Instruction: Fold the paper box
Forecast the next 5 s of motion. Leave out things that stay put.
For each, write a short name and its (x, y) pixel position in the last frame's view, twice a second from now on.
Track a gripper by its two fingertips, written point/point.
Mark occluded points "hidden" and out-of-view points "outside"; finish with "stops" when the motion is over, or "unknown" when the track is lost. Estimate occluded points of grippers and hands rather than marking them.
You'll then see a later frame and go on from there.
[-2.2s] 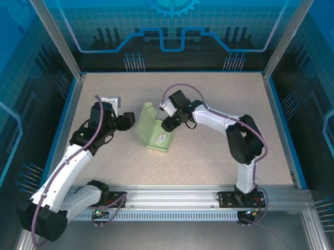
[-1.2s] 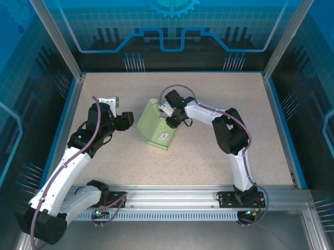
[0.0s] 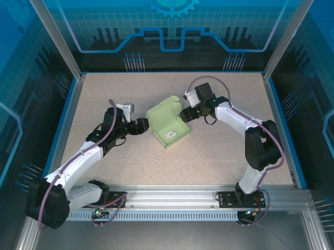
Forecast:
light green paper box: (168, 121) (168, 121) (167, 120) (167, 119) (167, 117) (168, 115) (169, 118) (171, 120) (172, 125) (173, 129) (172, 130)
robot's left gripper: (135, 122)/(147, 121) (144, 125)/(154, 126) (148, 125)/(153, 125) (150, 119)/(151, 119) (150, 115)/(150, 115) (149, 111)/(150, 111) (152, 113)/(152, 113) (154, 118)/(155, 118) (156, 123)/(156, 123) (157, 126)/(158, 126) (154, 132)/(159, 133)
robot's right gripper: (183, 116)/(193, 110) (175, 109)/(182, 103) (177, 108)/(180, 105) (178, 108)/(179, 107) (181, 111)/(181, 111) (179, 108)/(180, 107) (180, 109)/(181, 109) (182, 114)/(182, 114) (184, 121)/(184, 121) (185, 124)/(186, 124) (186, 126)/(186, 126)

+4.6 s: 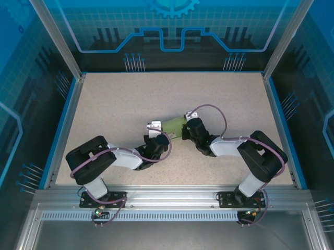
robot's left gripper: (157, 128)/(158, 128) (153, 132)/(159, 132) (145, 126)/(156, 128) (162, 106)/(172, 110) (168, 116)/(176, 119) (169, 118)/(176, 122) (169, 122)/(176, 125) (170, 127)/(177, 130) (172, 129)/(179, 132) (172, 130)/(180, 133) (166, 123)/(175, 126)
robot's right gripper: (186, 125)/(186, 124) (185, 126)/(186, 126) (185, 126)/(186, 126) (185, 126)/(186, 126) (186, 127)/(186, 126) (187, 128)/(189, 127) (190, 128)/(196, 126) (191, 122)/(200, 120) (190, 128)/(199, 126) (190, 130)/(199, 127) (189, 132)/(199, 130)

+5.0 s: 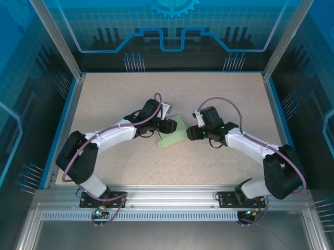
light green paper box: (172, 130) (172, 130) (172, 130) (175, 130) (179, 130) stops
robot's left gripper: (166, 123)/(175, 126) (138, 119)/(149, 119) (145, 118)/(156, 117) (161, 123)/(170, 123) (162, 133)/(170, 133) (162, 130)/(171, 129) (165, 131)/(171, 130) (167, 131)/(172, 131) (170, 135)/(176, 134) (167, 133)/(175, 132) (150, 134)/(161, 134)
robot's right gripper: (189, 132)/(199, 130) (185, 136)/(196, 133) (179, 145)/(189, 144) (179, 134)/(188, 135) (181, 125)/(191, 126) (185, 130)/(191, 130) (182, 129)/(186, 130) (183, 127)/(186, 128) (180, 127)/(184, 127) (176, 128)/(180, 128) (174, 127)/(178, 127)

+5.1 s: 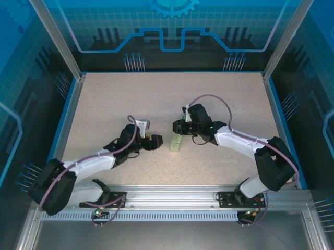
robot's left gripper: (151, 136)/(162, 138) (165, 140)/(178, 149) (171, 136)/(181, 143) (172, 137)/(178, 141) (167, 133)/(172, 138) (162, 132)/(166, 137) stops
robot's right gripper: (174, 127)/(178, 127) (173, 126)/(177, 127) (173, 126)/(177, 127) (174, 125)/(181, 125) (186, 111)/(195, 109) (186, 115)/(193, 106) (185, 118)/(189, 111) (184, 116)/(185, 115) (185, 116)/(185, 116) (186, 117)/(187, 117) (187, 118)/(187, 118)

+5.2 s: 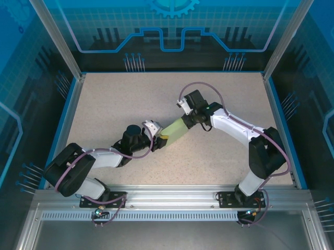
robot's left gripper: (162, 130)/(167, 136) (157, 126)/(165, 133) (155, 130)/(161, 134) (157, 133)/(159, 134) (158, 133)/(158, 133) (158, 132)/(158, 132) (158, 130)/(158, 130) (158, 129)/(158, 129) (158, 131)/(158, 131) (158, 135)/(160, 135) (149, 131)/(159, 131)
robot's right gripper: (188, 118)/(188, 118) (188, 119)/(188, 119) (188, 119)/(188, 119) (188, 119)/(188, 119) (188, 119)/(188, 119) (188, 122)/(189, 121) (189, 122)/(189, 122) (188, 123)/(189, 123) stops

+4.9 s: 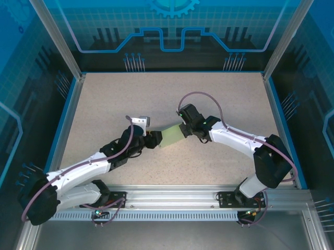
robot's left gripper: (152, 132)/(160, 133) (149, 131)/(158, 131) (152, 133)/(161, 132) (153, 132)/(162, 132) (153, 132)/(162, 131) (153, 132)/(162, 132) (152, 133)/(163, 132) (153, 134)/(163, 133) (158, 135)/(164, 135) (161, 134)/(166, 133) (159, 124)/(164, 123)
robot's right gripper: (187, 125)/(187, 125) (187, 125)/(188, 125) (187, 125)/(188, 125) (186, 128)/(192, 125) (186, 123)/(194, 118) (184, 123)/(191, 120) (184, 125)/(189, 124) (184, 125)/(190, 123) (185, 127)/(190, 125) (185, 127)/(191, 126) (184, 117)/(189, 116)

